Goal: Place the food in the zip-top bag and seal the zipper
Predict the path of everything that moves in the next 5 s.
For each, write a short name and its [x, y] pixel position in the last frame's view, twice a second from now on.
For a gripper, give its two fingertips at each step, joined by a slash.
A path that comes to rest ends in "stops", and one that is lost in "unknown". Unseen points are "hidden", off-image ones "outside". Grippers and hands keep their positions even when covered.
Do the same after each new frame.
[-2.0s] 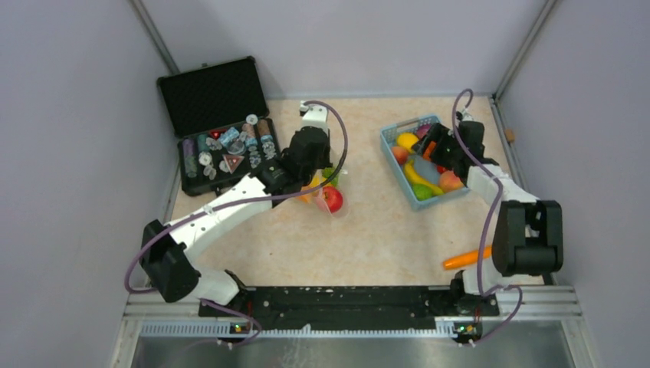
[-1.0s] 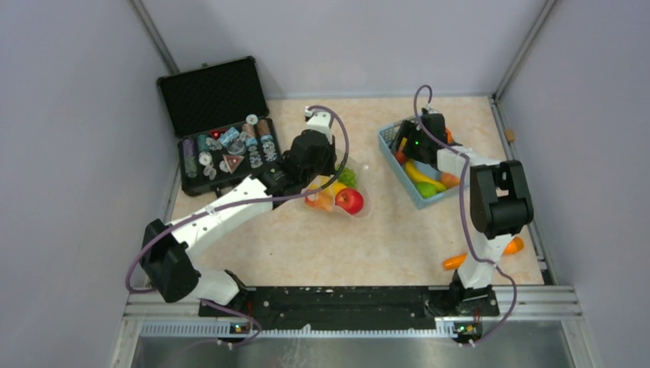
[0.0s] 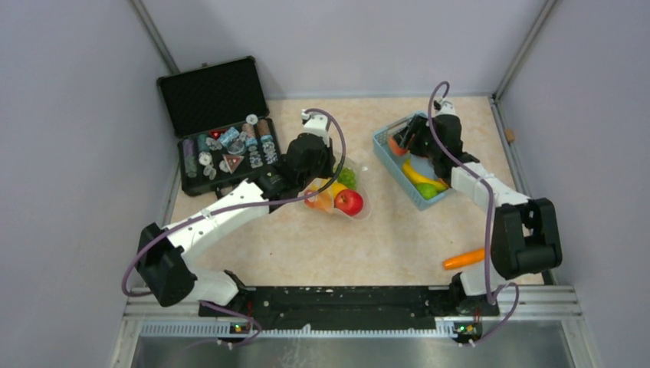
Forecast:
clear zip-top bag with white dots: [337, 188] [337, 188] [336, 185] [335, 185] [344, 183] [336, 188] [331, 190] [331, 185] [334, 178] [338, 170] [350, 173]
peach: [398, 145] [388, 142] [368, 157] [348, 170] [348, 154] [343, 162] hidden hidden hidden [338, 158] [344, 168]
red apple: [348, 201] [348, 201] [346, 197] [346, 196] [358, 178] [355, 176] [352, 177] [349, 181] [342, 181] [333, 178] [336, 181]
yellow-orange round fruit: [334, 189] [334, 189] [333, 186] [330, 184] [342, 181] [335, 186] [332, 186] [328, 187] [335, 183] [349, 175] [359, 170]
green grapes: [346, 178] [346, 178] [343, 175] [339, 173] [342, 167] hidden hidden [332, 175] [340, 171] [354, 164] [364, 163]
robot's left gripper: [334, 159]/[334, 159] [334, 158]/[334, 158] [332, 149]/[332, 149] [335, 146]/[335, 146] [336, 151]/[336, 151] [333, 151]/[333, 151] [327, 153]/[327, 153] [323, 151]/[323, 151] [322, 150]/[322, 150] [298, 145]/[299, 145] [293, 147]/[312, 143]
robot's right gripper: [395, 137]/[408, 142] [385, 134]/[396, 135] [366, 155]/[372, 147] [347, 174]/[352, 162] [346, 153]/[359, 146] [331, 151]/[344, 141] [338, 153]/[356, 143] [358, 154]/[373, 150] [363, 169]/[366, 168] [349, 145]/[349, 144] [343, 144]/[344, 144]

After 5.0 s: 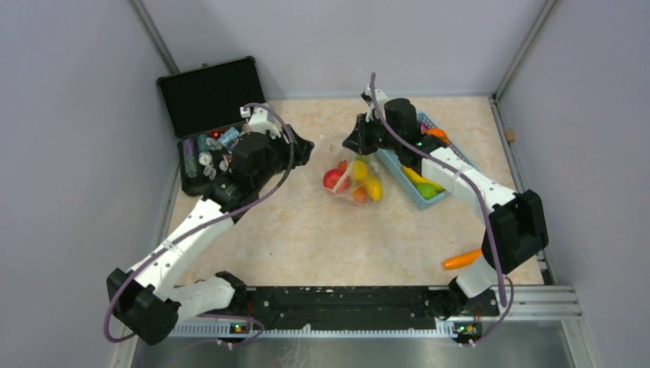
clear zip-top bag with white dots: [350, 173] [350, 173] [344, 171] [318, 172] [330, 174] stops
red apple: [336, 181] [336, 180] [333, 178] [306, 175] [320, 168] stops
yellow-orange round fruit: [359, 170] [359, 170] [356, 171] [325, 183] [342, 182] stops
green grapes: [364, 163] [364, 163] [361, 163] [322, 168] [338, 166] stops
robot's left gripper: [297, 146]/[311, 143] [290, 176]/[314, 172] [308, 171]/[308, 171] [301, 143]/[301, 143] [313, 159]/[313, 159] stops
robot's right gripper: [343, 144]/[343, 143] [343, 143]/[344, 143] [342, 145]/[343, 144] [338, 147]/[339, 147] [346, 149]/[351, 148] [366, 134]/[388, 131] [412, 130]/[434, 139] [417, 144]/[444, 158] [418, 162]/[442, 172] [431, 161]/[458, 168] [428, 158]/[456, 164]

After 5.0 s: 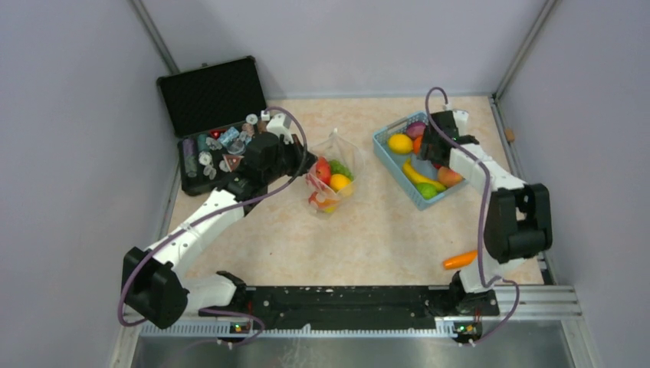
yellow lemon: [401, 143] [401, 143] [403, 141] [404, 140] [404, 138] [403, 137] [405, 135] [407, 136] [396, 130] [365, 145] [345, 154]
robot's right gripper: [428, 157]/[456, 164] [405, 141]/[429, 148] [397, 132]/[418, 144] [397, 140]/[415, 154] [396, 135]/[413, 150] [398, 138]/[410, 147] [400, 136]/[415, 144] [403, 148]/[417, 155] [393, 130]/[407, 131] [361, 150]/[372, 142] [342, 160]/[353, 150]

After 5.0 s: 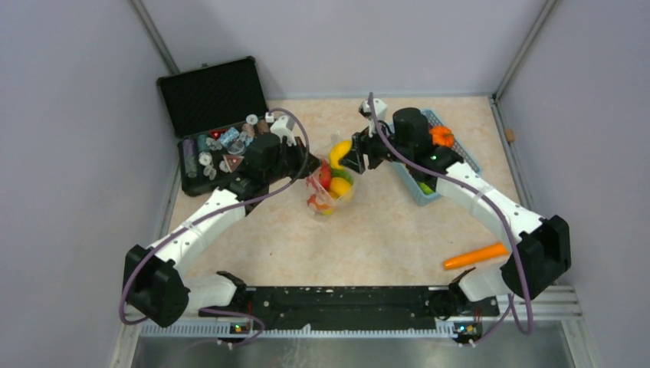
clear zip-top bag with white dots: [332, 176] [332, 176] [332, 176] [332, 176] [342, 177] [344, 175] [350, 182] [357, 191] [364, 200] stops
yellow lemon: [343, 155] [341, 174] [342, 171] [341, 171] [342, 165] [342, 164] [345, 171] [347, 181] [348, 190] stops
red apple: [320, 176] [321, 176] [321, 176] [321, 176] [331, 184] [334, 182] [343, 192] [353, 204] [364, 217] stops
yellow-orange round fruit: [340, 187] [340, 188] [340, 188] [340, 188] [354, 183] [354, 182] [361, 187] [367, 193] [373, 199] stops
green grapes: [340, 175] hidden hidden hidden [351, 173] [355, 170] [350, 185] [344, 203] [337, 222] [354, 216] [374, 200]
robot's left gripper: [321, 162]/[321, 162] [321, 162]/[321, 162] [321, 162]/[321, 162] [322, 162]/[322, 162] [338, 160]/[345, 160] [311, 147]/[332, 149] [281, 149]/[308, 148] [265, 152]/[292, 151] [304, 166]/[321, 175] [305, 166]/[322, 181] [319, 168]/[329, 184]
robot's right gripper: [340, 161]/[352, 150] [338, 162]/[357, 147] [350, 150]/[368, 142] [347, 156]/[351, 153] [343, 146]/[344, 146] [350, 137]/[351, 137] [344, 151]/[345, 150] [351, 165]/[351, 164] [348, 171]/[348, 171] [349, 168]/[349, 168] [352, 165]/[352, 164]

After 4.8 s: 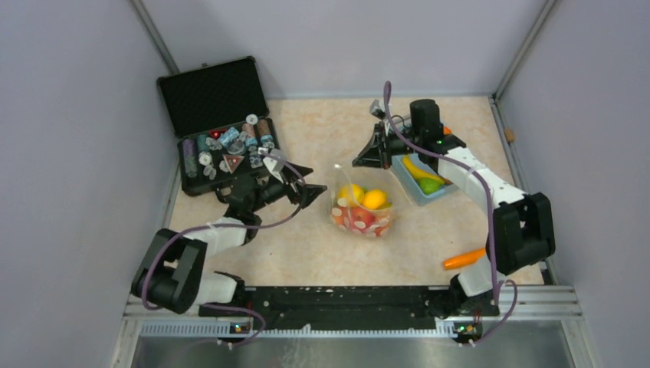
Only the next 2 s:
green grapes: [381, 207] [363, 189] stops
robot's left gripper: [314, 170]/[326, 186] [321, 168]/[331, 186] [333, 159]/[337, 173] [339, 165]/[339, 165] [338, 167]/[338, 167]

